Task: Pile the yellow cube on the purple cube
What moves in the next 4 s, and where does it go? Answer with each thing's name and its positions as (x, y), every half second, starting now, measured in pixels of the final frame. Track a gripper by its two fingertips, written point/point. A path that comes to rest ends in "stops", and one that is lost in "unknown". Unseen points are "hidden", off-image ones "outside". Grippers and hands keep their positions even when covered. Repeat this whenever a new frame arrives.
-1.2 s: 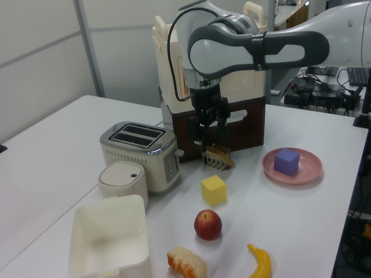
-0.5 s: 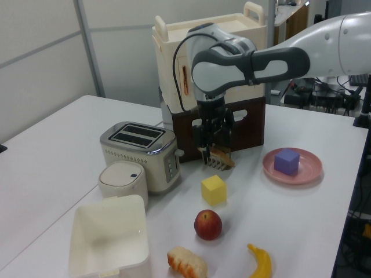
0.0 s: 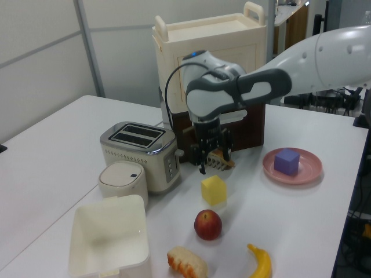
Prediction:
yellow cube: (214, 191) (214, 191) (214, 186) (242, 152) (276, 138) (287, 141) (292, 145) stops
gripper: (226, 161)/(204, 173) (227, 176)/(207, 189) (222, 181)/(208, 191) (247, 142)/(236, 149) (284, 128)/(276, 135) (297, 132)/(289, 138) (300, 127)/(285, 139) (293, 115)/(278, 127) (256, 109)/(239, 122)

